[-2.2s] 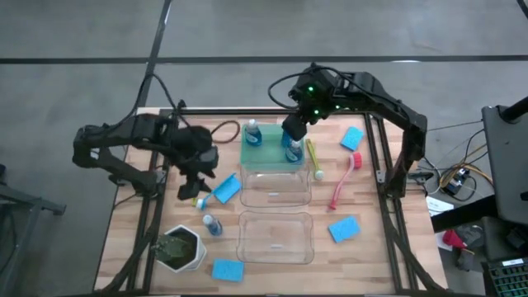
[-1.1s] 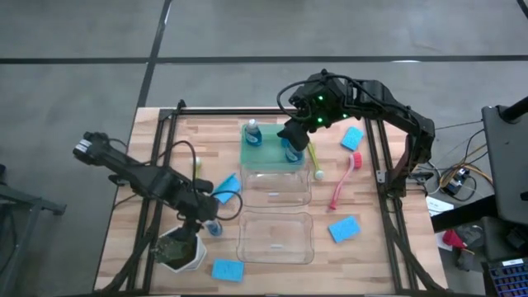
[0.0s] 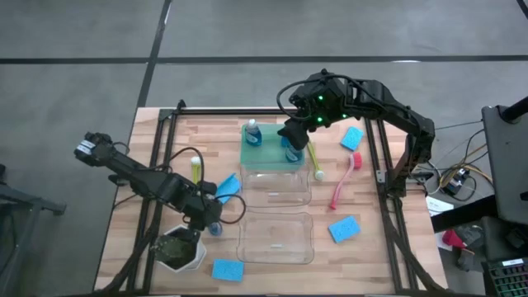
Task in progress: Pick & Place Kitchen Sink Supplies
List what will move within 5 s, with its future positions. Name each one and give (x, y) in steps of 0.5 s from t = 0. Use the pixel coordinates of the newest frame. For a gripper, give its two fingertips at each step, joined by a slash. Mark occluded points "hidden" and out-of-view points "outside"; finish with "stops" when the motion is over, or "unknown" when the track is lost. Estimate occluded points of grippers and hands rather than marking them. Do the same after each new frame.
blue dish soap bottle: (213, 225) (217, 209) (221, 192) (227, 174) (241, 153) (251, 149) (259, 147) (262, 148) stops
robot's left gripper: (211, 216)/(208, 225) (209, 212)/(207, 221) (217, 191)/(216, 200) (224, 159)/(224, 166) (239, 135)/(241, 142) (250, 125)/(252, 131) (259, 131)/(261, 138) (264, 130)/(267, 136) (263, 134)/(266, 139) (263, 133)/(268, 141) (267, 124)/(275, 134)
robot's right gripper: (278, 133)/(285, 125) (278, 132)/(285, 123) (277, 130)/(284, 122) (277, 130)/(284, 122) (277, 130)/(284, 122) (278, 131)/(284, 122) (278, 131)/(284, 122) (278, 130)/(284, 121) (285, 129)/(291, 120) (290, 127)/(295, 117) (298, 126)/(302, 115)

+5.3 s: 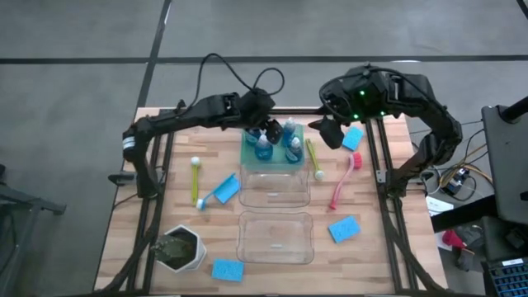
blue sponge: (352, 138) (352, 138) (352, 138) (352, 138) (352, 138) (352, 138) (352, 138) (352, 138) (352, 139) (348, 135) (331, 130)
robot's left gripper: (269, 118)/(279, 125) (255, 111)/(265, 119) (244, 97)/(252, 107) (242, 93)/(250, 105) (242, 93)/(250, 105) (242, 93)/(250, 104) (243, 91)/(251, 102) (244, 90)/(252, 101) (248, 89)/(256, 100) (249, 90)/(257, 101) (249, 96)/(256, 108)
robot's right gripper: (309, 126)/(314, 114) (314, 115)/(322, 104) (325, 101)/(337, 95) (334, 99)/(346, 97) (341, 122)/(351, 116) (343, 138)/(351, 131) (344, 147)/(351, 140) (344, 150)/(350, 144) (346, 147)/(349, 144) (345, 142)/(345, 142) (327, 131)/(327, 131)

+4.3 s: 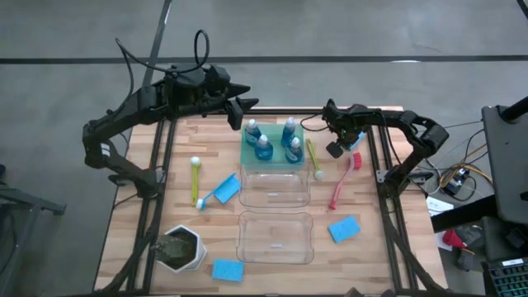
blue sponge: (353, 138) (341, 130) (315, 128) (297, 146) (286, 154) (282, 156) (279, 154) (276, 154) stops
robot's left gripper: (249, 89)/(257, 100) (248, 92)/(256, 104) (256, 105)/(261, 119) (264, 125)/(265, 139) (269, 143)/(265, 156) (270, 151)/(268, 160) (269, 156)/(269, 157) (268, 160)/(267, 161) (268, 159)/(267, 160) (268, 156)/(268, 156) (269, 153)/(269, 154)
robot's right gripper: (346, 145)/(346, 145) (335, 136)/(335, 136) (316, 129)/(316, 129) (306, 145)/(306, 145) (296, 155)/(296, 155) (293, 155)/(293, 155) (288, 150)/(287, 150) (286, 132)/(285, 131) (289, 133)/(286, 130) (288, 138)/(286, 134) (286, 139)/(285, 135)

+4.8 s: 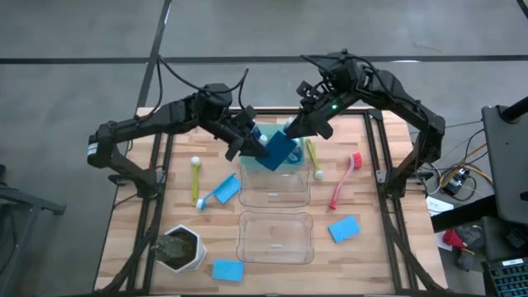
blue sponge: (276, 151) (276, 149) (276, 148) (279, 148) (290, 153) (292, 164) (289, 171) (283, 176) (280, 177) (278, 180) (283, 180)
robot's left gripper: (268, 155)/(268, 156) (269, 153)/(269, 154) (270, 151)/(270, 152) (265, 138)/(265, 143) (258, 124)/(255, 131) (253, 112)/(247, 119) (249, 110)/(243, 118) stops
robot's right gripper: (286, 138)/(285, 134) (284, 141)/(283, 137) (283, 140)/(283, 139) (285, 141)/(285, 140) (293, 149)/(293, 147) (292, 160)/(293, 157) (289, 175)/(289, 172) (282, 176)/(282, 174) (278, 179)/(278, 177) (276, 181)/(277, 179) (283, 183)/(283, 181)

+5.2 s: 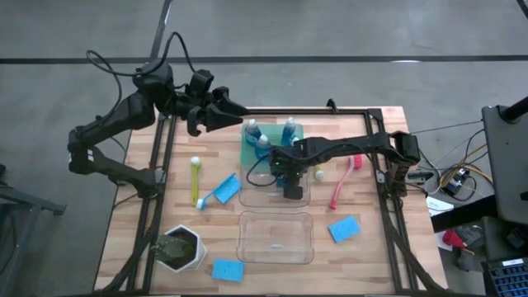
robot's right gripper: (284, 182)/(284, 180) (289, 182)/(289, 180) (289, 182)/(289, 179) (288, 183)/(288, 177) (287, 178)/(288, 171) (298, 176)/(299, 170) (326, 200)/(329, 196) (344, 217)/(349, 215) (353, 223)/(359, 221) (350, 225)/(355, 224) (350, 223)/(352, 222)

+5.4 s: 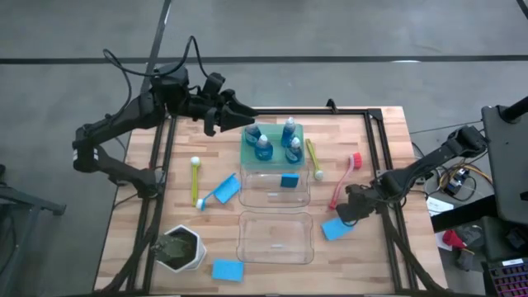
blue sponge: (337, 227) (342, 213) (327, 199) (313, 185) (301, 173) (298, 169) (295, 165) (294, 161) (298, 158) (298, 165) (297, 163)
robot's left gripper: (257, 114)/(254, 120) (264, 121)/(263, 127) (275, 131)/(277, 135) (285, 153)/(288, 156) (289, 160)/(292, 164) (287, 163)/(291, 167) (284, 166)/(286, 168) (285, 165)/(285, 166) (290, 163)/(289, 164) stops
robot's right gripper: (347, 221)/(348, 221) (354, 206)/(354, 206) (347, 191)/(347, 191) (331, 177)/(331, 177) (315, 163)/(315, 163) (309, 155)/(309, 155) (306, 154)/(306, 154) (313, 152)/(315, 149) (312, 157)/(314, 149) (306, 160)/(309, 153) (305, 162)/(306, 156)

